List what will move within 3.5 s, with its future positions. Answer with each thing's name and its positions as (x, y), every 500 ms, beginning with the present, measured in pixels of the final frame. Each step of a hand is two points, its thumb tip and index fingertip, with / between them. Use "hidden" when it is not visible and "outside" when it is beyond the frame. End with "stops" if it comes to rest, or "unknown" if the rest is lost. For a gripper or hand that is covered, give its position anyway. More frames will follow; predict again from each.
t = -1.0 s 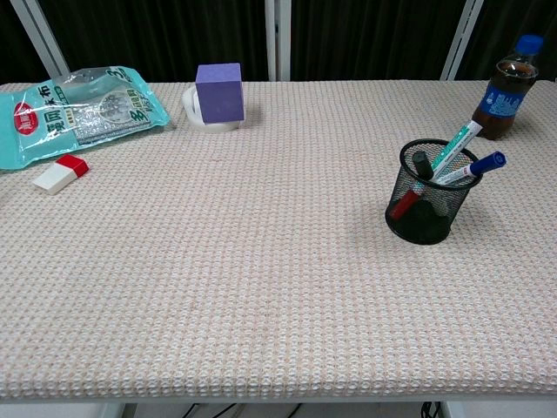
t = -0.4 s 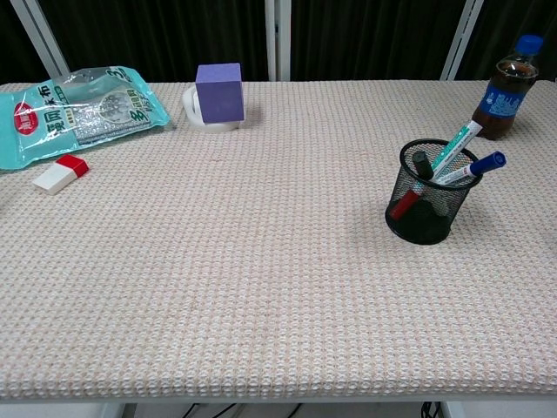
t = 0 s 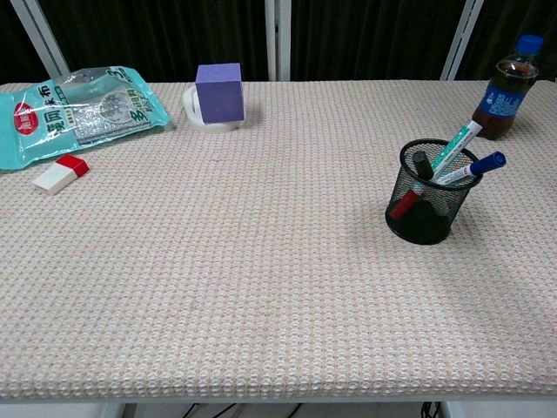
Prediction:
white marker with blue cap: (460, 175) (460, 175) (460, 175) (460, 176) (461, 171) (479, 137) (548, 81) (534, 153)
teal marker with red cap: (436, 170) (436, 170) (436, 170) (436, 170) (431, 169) (413, 165) (431, 168) (431, 168)
right robot hand: outside (504, 185)/(474, 131) (492, 183)/(474, 144) (483, 180)/(476, 156) (480, 173)/(480, 154) (503, 134)/(505, 114) outside outside

